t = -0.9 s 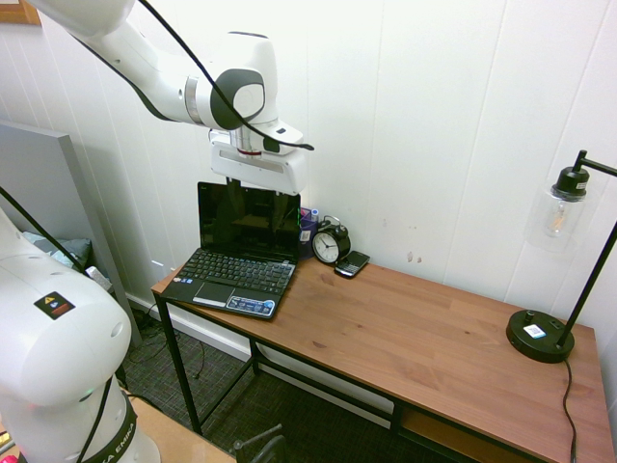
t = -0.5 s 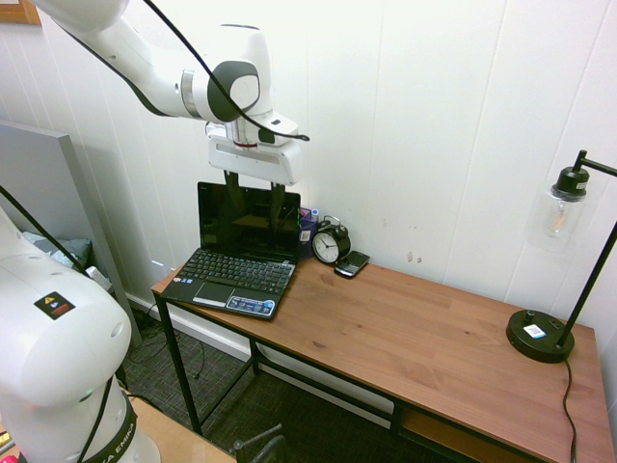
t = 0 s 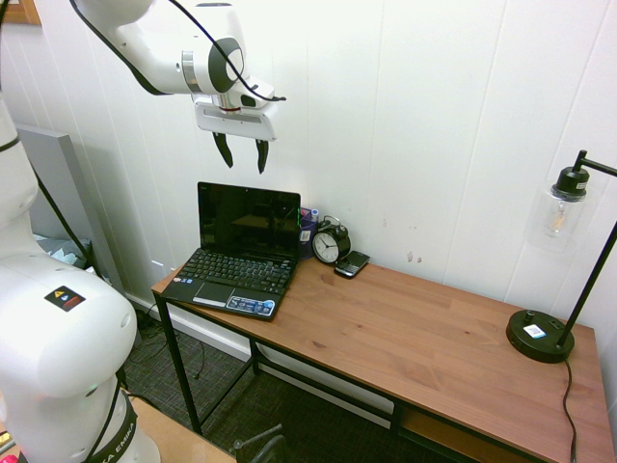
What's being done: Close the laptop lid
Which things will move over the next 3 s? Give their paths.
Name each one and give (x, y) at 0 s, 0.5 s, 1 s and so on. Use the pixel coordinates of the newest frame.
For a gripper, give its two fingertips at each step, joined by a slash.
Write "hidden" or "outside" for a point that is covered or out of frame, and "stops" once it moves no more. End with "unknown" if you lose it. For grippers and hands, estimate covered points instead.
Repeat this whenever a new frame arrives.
black laptop: (239, 251) (239, 251) (239, 251) (239, 251) (238, 254) (236, 259) (234, 264)
gripper: (262, 171)/(234, 165) (258, 177)/(232, 171) (257, 184)/(239, 180) (250, 185)/(241, 183) (243, 193)/(243, 193) (238, 197)/(238, 197) (234, 218)/(234, 218)

